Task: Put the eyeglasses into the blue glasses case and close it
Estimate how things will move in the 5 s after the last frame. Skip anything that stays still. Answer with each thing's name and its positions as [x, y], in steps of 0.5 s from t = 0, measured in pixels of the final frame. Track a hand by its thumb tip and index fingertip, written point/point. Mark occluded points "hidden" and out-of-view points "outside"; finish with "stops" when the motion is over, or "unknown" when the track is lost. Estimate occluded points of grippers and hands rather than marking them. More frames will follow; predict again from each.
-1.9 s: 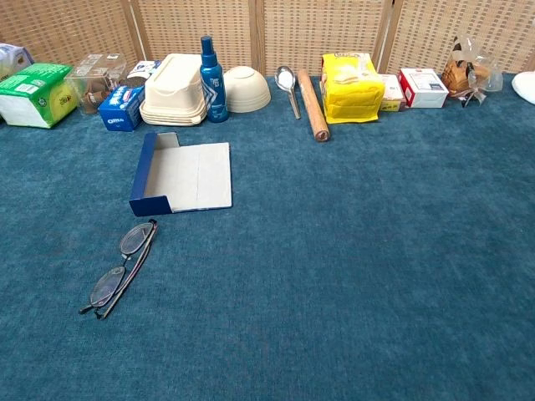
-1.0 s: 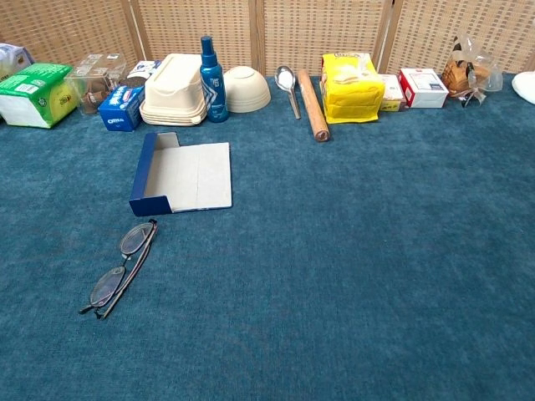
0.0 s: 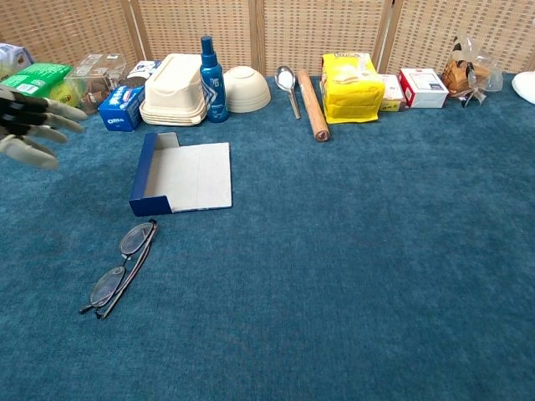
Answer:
blue glasses case: [181, 175] [181, 175] [184, 176] [200, 182] [223, 197] [226, 215] [225, 220] stops
five-fingered robot hand: [56, 165]/[86, 117] [115, 155]/[130, 122] [152, 154]/[162, 123] [199, 152]/[205, 119] [242, 161]/[249, 122] [252, 179]/[271, 134] [238, 160]/[268, 100] [182, 159]/[237, 94] [115, 217]/[188, 165] [93, 247]/[167, 209] [96, 262]/[166, 237]

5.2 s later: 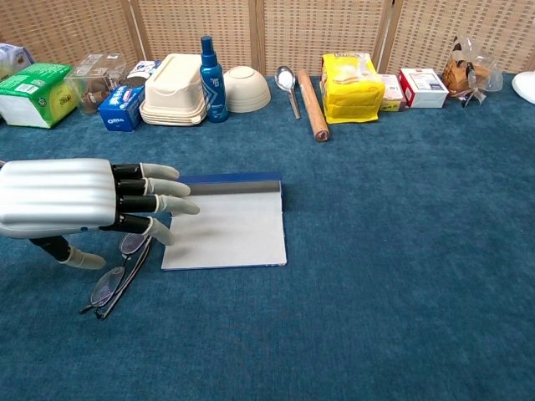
wire-rimmed eyeglasses: [122, 268] [123, 268] [129, 270] [132, 270] [132, 270] [135, 268] [138, 264] [140, 262] [140, 262] [141, 261] [145, 263]
five-fingered robot hand: [104, 264]/[171, 243] [117, 266]/[160, 253] [125, 268]/[147, 256] [133, 266]/[136, 254] [127, 268]/[160, 256] [137, 264]/[147, 258] [141, 259]/[141, 252] [142, 255]/[137, 249] [143, 253]/[161, 248] [142, 252]/[181, 245] [144, 258]/[167, 253]

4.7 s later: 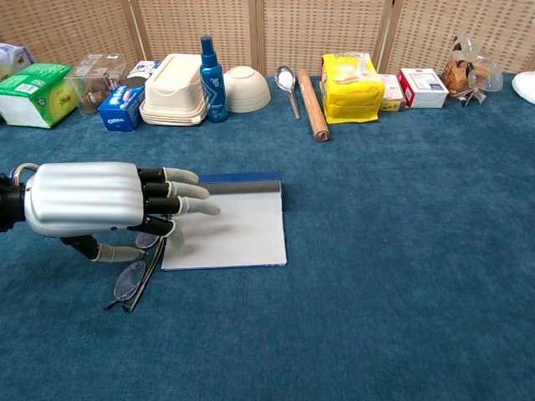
blue glasses case: [225, 221] [227, 221] [227, 221] [227, 221] [227, 221] [227, 221] [219, 218] [214, 215] stops
wire-rimmed eyeglasses: [141, 261] [148, 265] [154, 254] [178, 240] [211, 236] [204, 219] [180, 209] [173, 202] [185, 202] [197, 206] [203, 210]
five-fingered robot hand: [139, 255]/[177, 248] [148, 260]/[159, 257] [153, 252]/[157, 248] [176, 239]/[180, 233] [209, 237]/[213, 229] [201, 220]/[206, 211] [174, 208]/[180, 202] [165, 201]/[171, 196] [181, 201]/[185, 195] [195, 202]/[223, 177] [202, 208]/[262, 153]

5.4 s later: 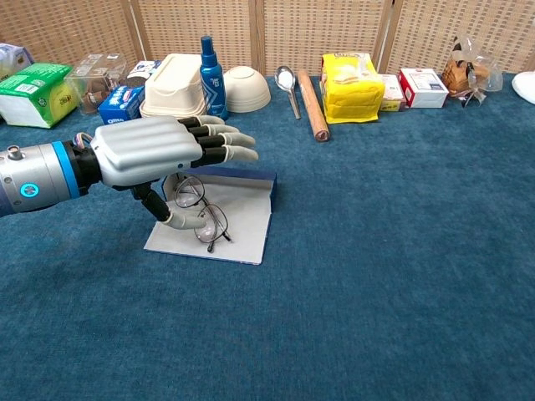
wire-rimmed eyeglasses: [203, 210] [203, 210] [203, 210] [204, 209] [209, 202] [213, 196] [214, 195] [214, 195] [215, 194] [216, 192] [217, 190]
five-fingered robot hand: [206, 222]/[257, 157] [205, 238]/[261, 170] [205, 242]/[266, 178] [216, 241]/[276, 178] [229, 227]/[285, 168] [237, 208]/[289, 146] [234, 197]/[285, 132] [217, 220]/[272, 155] [228, 216]/[282, 155] [235, 205]/[286, 144] [237, 187]/[285, 123]

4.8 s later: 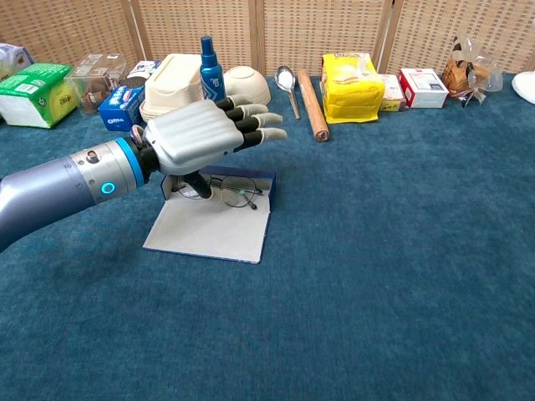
blue glasses case: [212, 213] [212, 213] [212, 213] [213, 215] [215, 221] [218, 226] [219, 228] [217, 232] [204, 243] [189, 254] [189, 254]
wire-rimmed eyeglasses: [217, 190] [217, 190] [217, 190] [218, 192] [218, 197] [222, 201] [224, 203] [222, 206] [211, 216] [199, 226] [199, 226]
five-fingered robot hand: [237, 195]/[286, 135] [232, 178]/[275, 108] [220, 179]/[255, 120] [214, 194]/[246, 149] [214, 214]/[247, 170] [226, 221]/[259, 171] [231, 219]/[266, 165] [238, 236]/[273, 187] [225, 244]/[262, 198] [202, 251]/[243, 199] [182, 232]/[219, 178]

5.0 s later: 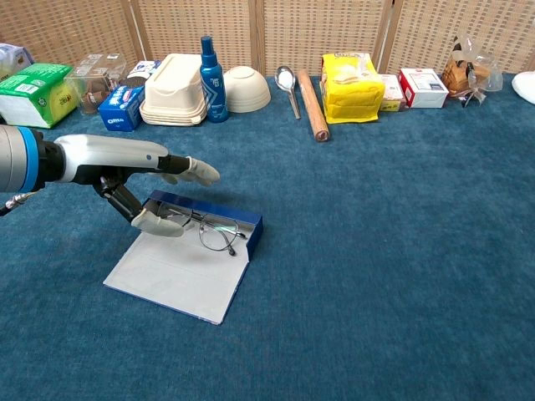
blue glasses case: [189, 254] [193, 270] [191, 296] [187, 311] [186, 322] [186, 325] [186, 327] [182, 333] [168, 343] [147, 355] [132, 363]
wire-rimmed eyeglasses: [199, 226] [200, 241] [200, 262] [196, 275] [192, 285] [191, 287] [192, 288] [192, 293] [182, 303] [163, 314] [147, 324]
five-fingered robot hand: [182, 232]/[219, 178] [170, 265]/[216, 205] [159, 292]/[215, 226] [147, 312]/[211, 241] [132, 329]/[204, 251] [151, 308]/[215, 234] [190, 318]/[249, 246] [194, 342]/[257, 266] [169, 358]/[241, 277] [137, 370]/[215, 285] [117, 380]/[198, 292]

